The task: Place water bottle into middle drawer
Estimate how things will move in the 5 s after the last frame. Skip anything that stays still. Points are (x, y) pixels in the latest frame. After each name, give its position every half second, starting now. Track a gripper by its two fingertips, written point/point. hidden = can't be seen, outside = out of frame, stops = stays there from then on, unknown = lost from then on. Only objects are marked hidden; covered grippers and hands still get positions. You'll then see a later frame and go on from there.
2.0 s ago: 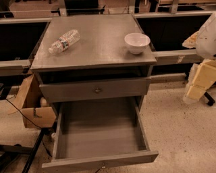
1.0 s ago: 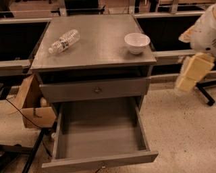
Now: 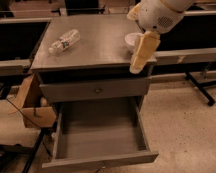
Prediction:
robot gripper: (134, 71)/(128, 17) (121, 65)/(110, 12) (122, 65)/(111, 10) (115, 59)/(102, 6) (107, 55)/(90, 4) (103, 53)/(84, 5) (101, 53)/(85, 8) (92, 53)/(78, 12) (87, 52)/(74, 14) (83, 51)/(72, 14) (77, 51)/(71, 15)

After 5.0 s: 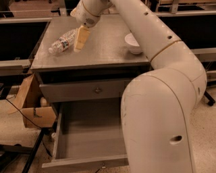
robot gripper: (77, 51)/(71, 15) (71, 51)/(75, 17) (66, 49)/(79, 19) (64, 49)/(80, 21) (63, 48)/(82, 23) (57, 42)/(81, 26) (50, 37)/(81, 29) (49, 34)/(83, 31) (47, 33)/(82, 33) (43, 33)/(81, 36) (43, 34)/(81, 38)

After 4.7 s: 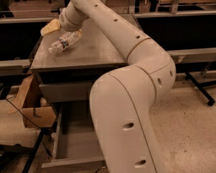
robot gripper: (42, 33)/(80, 36) (43, 34)/(82, 39) (45, 35)/(83, 42) (43, 37)/(82, 42) (42, 39)/(80, 42) (40, 41)/(79, 43) (40, 43)/(78, 44) (40, 44)/(78, 45) (44, 45)/(75, 46) (50, 47)/(71, 47) (52, 47)/(69, 47)

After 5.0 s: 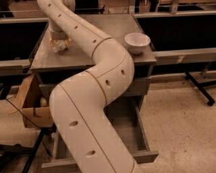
clear plastic water bottle: (62, 41) (63, 37) (64, 36) (66, 35) (68, 34) (80, 46) (86, 55) (86, 58) (84, 72) (81, 95) (77, 112)
robot gripper: (52, 47)/(69, 47) (53, 42)/(70, 43) (54, 40)/(71, 42) (55, 40)/(73, 43) (57, 40)/(74, 43) (69, 52)/(87, 57) (75, 61)/(93, 66) (76, 64)/(94, 68) (75, 80)/(92, 83) (73, 104)/(89, 105) (70, 120)/(84, 121)

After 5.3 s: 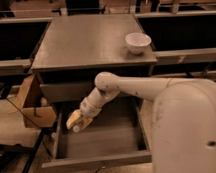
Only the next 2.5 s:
clear plastic water bottle: (75, 121) (79, 127) (83, 131) (85, 133) (86, 134) (88, 141)
robot gripper: (68, 128)/(81, 129) (72, 134)/(84, 136) (76, 137)/(87, 141) (78, 139)/(89, 143) (79, 139)/(90, 144) (74, 134)/(98, 144)

